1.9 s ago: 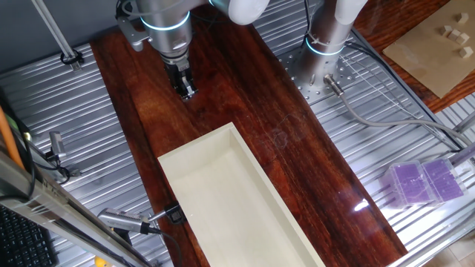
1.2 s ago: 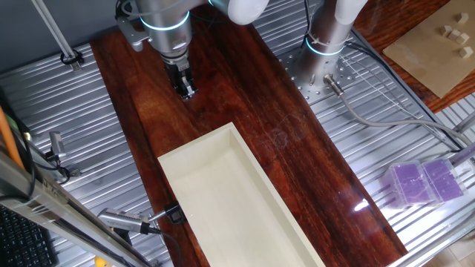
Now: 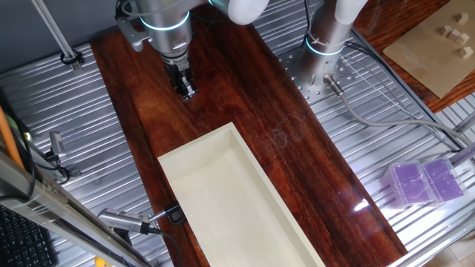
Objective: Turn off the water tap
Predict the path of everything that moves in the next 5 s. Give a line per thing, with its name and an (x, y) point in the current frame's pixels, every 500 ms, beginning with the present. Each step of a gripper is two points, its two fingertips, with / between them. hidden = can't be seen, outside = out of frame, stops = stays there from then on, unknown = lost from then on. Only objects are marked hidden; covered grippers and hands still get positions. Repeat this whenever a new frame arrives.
black two-finger robot gripper: (187, 99)/(194, 93) (187, 99)/(194, 93) (187, 99)/(194, 93) (187, 99)/(194, 93) (187, 99)/(194, 93) (187, 99)/(194, 93) (188, 98)/(195, 92) (190, 98)/(197, 92) (190, 97)/(197, 91) (191, 100)/(198, 92) (195, 107)/(203, 99)

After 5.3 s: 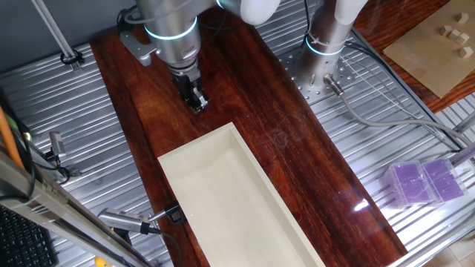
black two-finger robot gripper: (198, 111)/(206, 103) (202, 115)/(210, 106) (208, 121)/(215, 112) (210, 125)/(215, 116) (212, 130)/(213, 123) (210, 133)/(212, 126) (208, 135)/(210, 129) (209, 137)/(210, 131) stops

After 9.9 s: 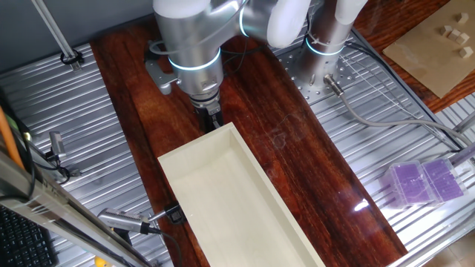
black two-finger robot gripper: (217, 140)/(218, 134) (215, 142)/(217, 136) (215, 142)/(216, 136) (215, 142)/(216, 136) (217, 139)/(218, 133) (219, 134)/(220, 128) (222, 131)/(224, 125) (222, 128)/(226, 120) (224, 125)/(229, 118) (222, 126)/(227, 118) (220, 126)/(225, 119)

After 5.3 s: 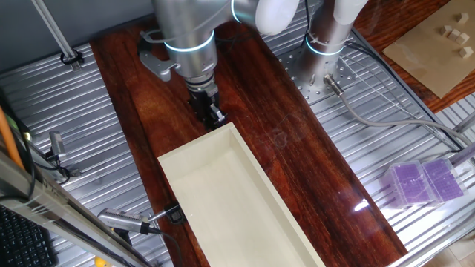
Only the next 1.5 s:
black two-finger robot gripper: (218, 127)/(224, 119) (216, 126)/(222, 118) (208, 114)/(215, 104) (206, 109)/(215, 97)

